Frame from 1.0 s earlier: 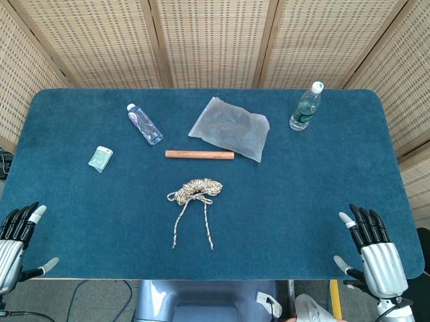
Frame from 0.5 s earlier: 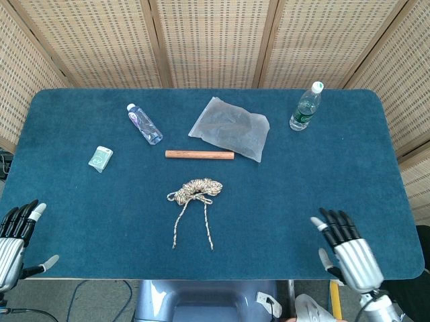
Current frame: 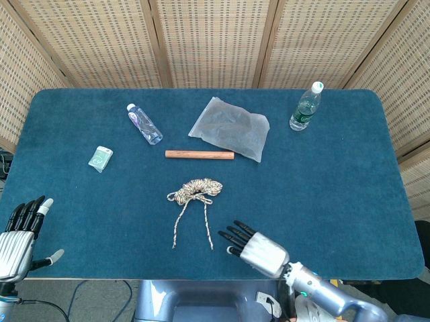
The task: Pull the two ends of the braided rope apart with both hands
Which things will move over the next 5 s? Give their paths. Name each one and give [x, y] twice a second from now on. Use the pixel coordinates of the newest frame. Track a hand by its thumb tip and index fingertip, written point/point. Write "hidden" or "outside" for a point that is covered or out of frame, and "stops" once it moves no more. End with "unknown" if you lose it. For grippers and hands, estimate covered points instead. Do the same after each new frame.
left robot hand: [62, 250]/[52, 200] [64, 252]/[54, 201] [64, 252]/[54, 201] [64, 252]/[54, 201] [64, 252]/[53, 201] [63, 252]/[52, 201] [62, 252]/[53, 201] [62, 252]/[52, 201] [62, 252]/[53, 201] [63, 252]/[54, 201] [83, 242]/[87, 195]
right robot hand: [236, 254]/[228, 250] [212, 253]/[204, 249] [208, 250]/[200, 246] [216, 242]/[212, 238] [229, 225]/[225, 218] [233, 221]/[226, 205] [232, 222]/[226, 205] [233, 223]/[228, 208] [234, 222]/[230, 210] [232, 219]/[229, 211] [230, 219]/[226, 211]

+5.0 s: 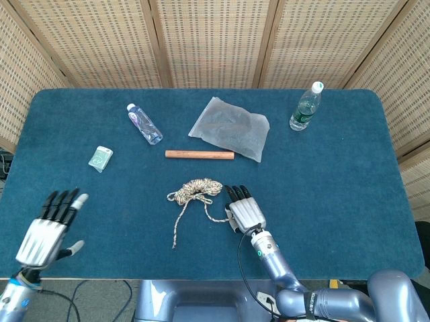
left robot hand: [83, 242]/[87, 195] [156, 232]/[169, 224] [173, 233]/[185, 229] [178, 236]/[189, 231] [180, 236]/[190, 232] [181, 236]/[190, 231] [180, 234]/[187, 229] [155, 213]/[160, 207] [121, 189]/[123, 184] [93, 179]/[94, 173] [83, 183]/[85, 173]
right robot hand: [230, 219]/[226, 211] [228, 219]/[225, 211] [227, 218]/[224, 210] [227, 219]/[223, 211] [228, 219]/[225, 211] [229, 219]/[226, 211] [229, 219]/[226, 211] [241, 210]/[238, 202] [256, 203]/[253, 195] [273, 195]/[271, 187] [282, 196]/[277, 181]

